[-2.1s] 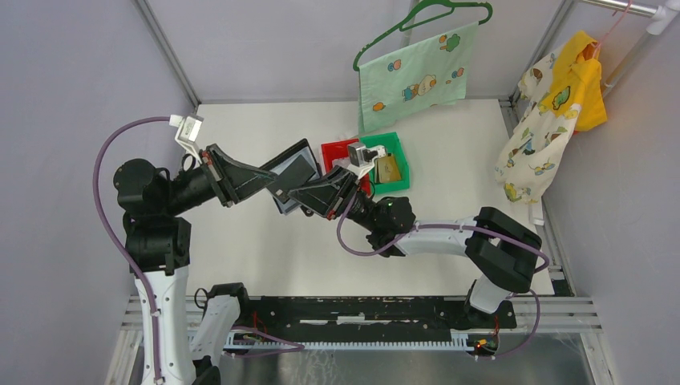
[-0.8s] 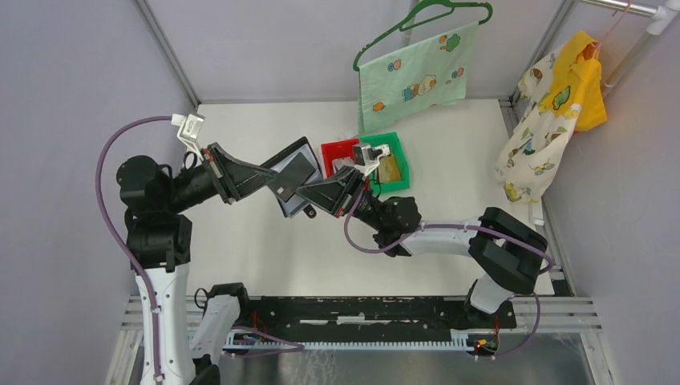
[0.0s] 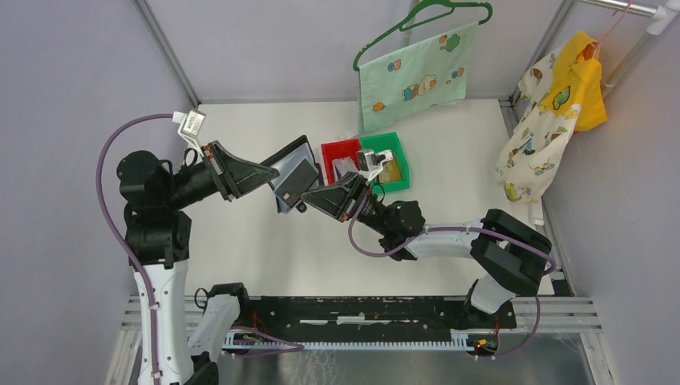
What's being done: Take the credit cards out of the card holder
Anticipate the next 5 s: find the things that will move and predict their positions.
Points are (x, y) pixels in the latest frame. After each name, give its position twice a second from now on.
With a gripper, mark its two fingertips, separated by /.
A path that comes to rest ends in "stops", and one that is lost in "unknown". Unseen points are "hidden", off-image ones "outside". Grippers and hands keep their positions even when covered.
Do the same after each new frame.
black card holder: (290, 174) (290, 174) (286, 162) (282, 150) (277, 146) (275, 152) (287, 173) (290, 180) stops
black credit card: (296, 182) (297, 182) (297, 176) (297, 170) (303, 163) (311, 158) (314, 171) (313, 178) stops
robot's left gripper: (277, 169)/(277, 169) (277, 169)/(277, 169) (276, 160)/(276, 160) (273, 151)/(273, 151) (269, 132)/(269, 132) (265, 150)/(265, 150) (273, 170)/(273, 170) (276, 175)/(276, 175) stops
robot's right gripper: (301, 193)/(301, 193) (302, 192)/(302, 192) (303, 188)/(303, 188) (298, 181)/(298, 181) (322, 174)/(322, 174) (313, 159)/(313, 159) (307, 175)/(307, 175) (306, 176)/(307, 176) (307, 175)/(323, 166) (347, 152)/(359, 121) (327, 200)/(323, 163)

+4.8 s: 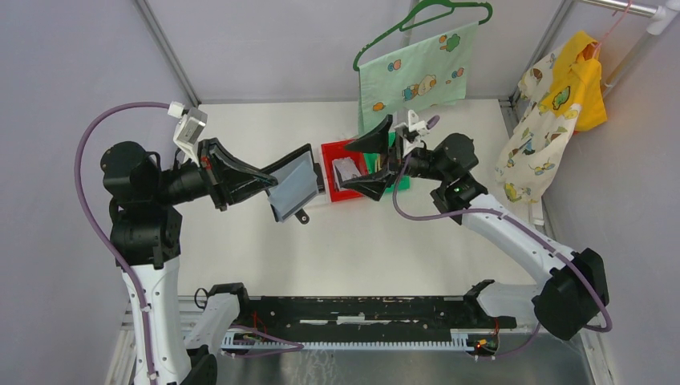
black card holder: (292, 183) (291, 182) (292, 186) (293, 186) (322, 245) (333, 238) stops
robot's left gripper: (277, 177)/(277, 177) (277, 176)/(277, 176) (278, 179)/(278, 179) (275, 168)/(280, 187) (278, 185)/(283, 201) (277, 197)/(283, 207) (271, 207)/(279, 222) (265, 197)/(280, 216) (245, 200)/(266, 208) (237, 200)/(261, 201) (235, 191)/(258, 189)
robot's right gripper: (341, 183)/(343, 149) (313, 200)/(306, 163) (292, 198)/(284, 172) (286, 187)/(286, 186) (295, 173)/(295, 173) (323, 187)/(330, 176) (369, 225)/(383, 201) (348, 238)/(361, 211) (393, 205)/(422, 194) (470, 204)/(499, 220) (485, 202)/(514, 217)

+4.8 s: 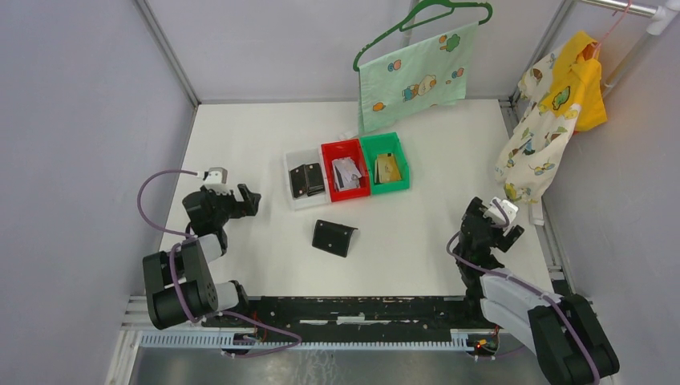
robot's left gripper: (235, 194)/(258, 194) (231, 180)/(255, 179) (248, 184)/(273, 186) (240, 182)/(266, 182) stops
robot's right gripper: (485, 206)/(512, 225) (481, 198)/(511, 210) (469, 186)/(501, 193) stops

